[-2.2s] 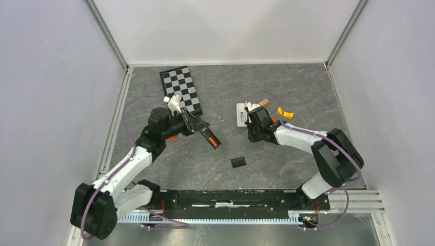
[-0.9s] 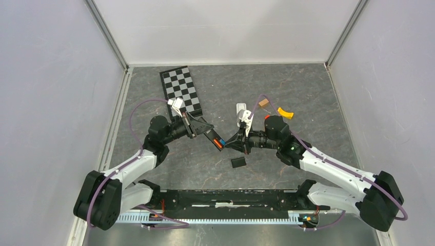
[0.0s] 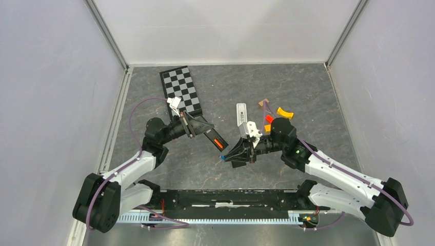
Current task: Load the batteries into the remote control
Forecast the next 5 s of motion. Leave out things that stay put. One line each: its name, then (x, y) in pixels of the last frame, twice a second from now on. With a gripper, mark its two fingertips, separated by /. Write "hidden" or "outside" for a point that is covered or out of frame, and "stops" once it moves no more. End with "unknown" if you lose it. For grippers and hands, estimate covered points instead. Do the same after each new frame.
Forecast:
black remote control: (213, 137) (213, 137) (212, 136) (213, 132) (213, 131) (212, 130) (212, 130) (212, 130) (212, 130) (212, 129) (211, 124)
blue battery: (223, 158) (225, 162) (212, 134) (207, 127) (217, 122) (221, 131) hidden hidden hidden hidden (220, 127)
robot's left gripper: (213, 125)/(214, 125) (213, 125)/(213, 125) (211, 122)/(211, 122) (211, 121)/(212, 120) (211, 120)/(212, 119) (211, 119)/(211, 118) (211, 119)/(212, 118) (211, 120)/(212, 119) (211, 119)/(212, 119) (210, 118)/(211, 116) (209, 114)/(209, 113)
robot's right gripper: (224, 159)/(224, 159) (227, 164)/(227, 164) (214, 135)/(214, 135) (208, 130)/(208, 130) (222, 125)/(222, 125) (225, 134)/(225, 134) (224, 135)/(224, 135) (222, 135)/(223, 135) (222, 136)/(224, 134) (216, 133)/(226, 124) (224, 129)/(239, 125)

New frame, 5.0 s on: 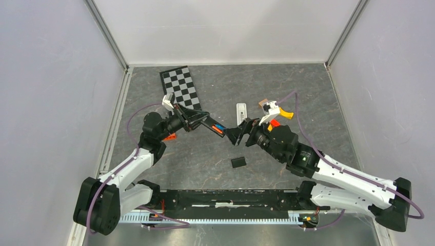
black remote control: (211, 124) (211, 122) (211, 121) (209, 121) (207, 121) (205, 117) (209, 123) (208, 129) (198, 137) (192, 141) (190, 140)
blue battery: (220, 127) (219, 125) (219, 123) (217, 123) (215, 123) (213, 118) (215, 125) (215, 132) (206, 141) (199, 145) (197, 144)
robot's left gripper: (209, 114)/(209, 113) (208, 110)/(207, 109) (207, 110)/(207, 109) (207, 110)/(206, 109) (205, 110)/(204, 109) (202, 107)/(202, 106) (205, 114)/(205, 112) (206, 118)/(206, 117) (195, 127)/(196, 127) (189, 132)/(190, 131) (187, 131)/(188, 130)
robot's right gripper: (224, 129)/(239, 125) (227, 124)/(233, 125) (225, 123)/(231, 123) (223, 122)/(228, 122) (221, 123)/(225, 123) (217, 120)/(222, 119) (219, 125)/(226, 123) (219, 131)/(231, 124) (230, 146)/(243, 132) (228, 164)/(235, 159) (228, 162)/(232, 160)

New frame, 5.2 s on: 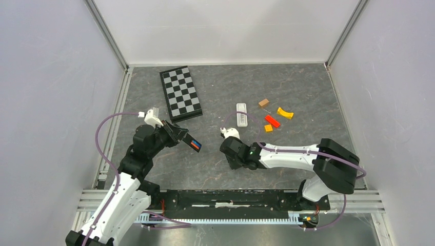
black remote control: (190, 140) (190, 138) (196, 129) (202, 120) (205, 115) stops
black battery cover: hidden hidden hidden hidden (206, 108) (207, 107) (206, 107) (208, 109) (211, 113) (212, 114) (214, 115)
robot's left gripper: (185, 130)/(187, 129) (186, 128)/(188, 127) (197, 120)/(198, 119) (198, 107)/(198, 106) stops
robot's right gripper: (230, 163)/(233, 162) (230, 163)/(230, 163) (223, 127)/(223, 127) (206, 110)/(206, 110) (205, 108)/(205, 108) (207, 107)/(207, 107) (206, 107)/(206, 107) (210, 109)/(210, 109) (216, 112)/(216, 113) (221, 111)/(221, 113) (222, 112)/(222, 115)

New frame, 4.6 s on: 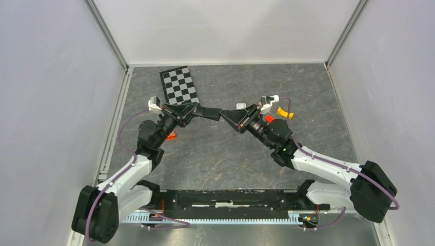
black remote control: (204, 112) (205, 113) (207, 114) (208, 116) (209, 117) (210, 118) (211, 119) (211, 127) (210, 127) (212, 124) (232, 119)
black battery cover: (213, 114) (214, 115) (215, 117) (216, 118) (217, 120) (218, 121) (220, 123) (217, 135) (216, 136) (218, 134) hidden
robot's left gripper: (198, 104)/(197, 103) (199, 105)/(198, 103) (199, 105)/(199, 104) (201, 107)/(200, 105) (203, 107)/(203, 105) (201, 104)/(201, 103) (206, 107)/(206, 107) (213, 118)/(213, 119) (212, 119)/(212, 119) (213, 118)/(213, 119) (189, 111)/(202, 110)
robot's right gripper: (221, 111)/(221, 113) (221, 113)/(222, 116) (221, 116)/(225, 121) (214, 115)/(219, 118) (215, 117)/(217, 118) (210, 113)/(212, 114) (212, 118)/(216, 118) (217, 140)/(221, 130) (212, 137)/(212, 134) (210, 134)/(210, 133) (227, 121)/(228, 120)

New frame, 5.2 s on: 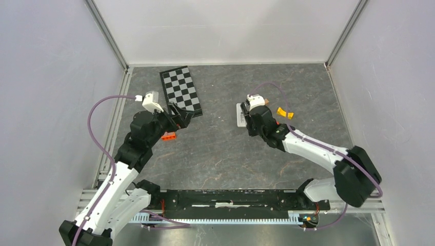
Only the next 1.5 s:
black remote control: (248, 118) hidden hidden (258, 125)
robot's right gripper: (249, 125)/(250, 125) (260, 129)/(262, 129) (256, 129)/(264, 127) (260, 119)/(279, 117)

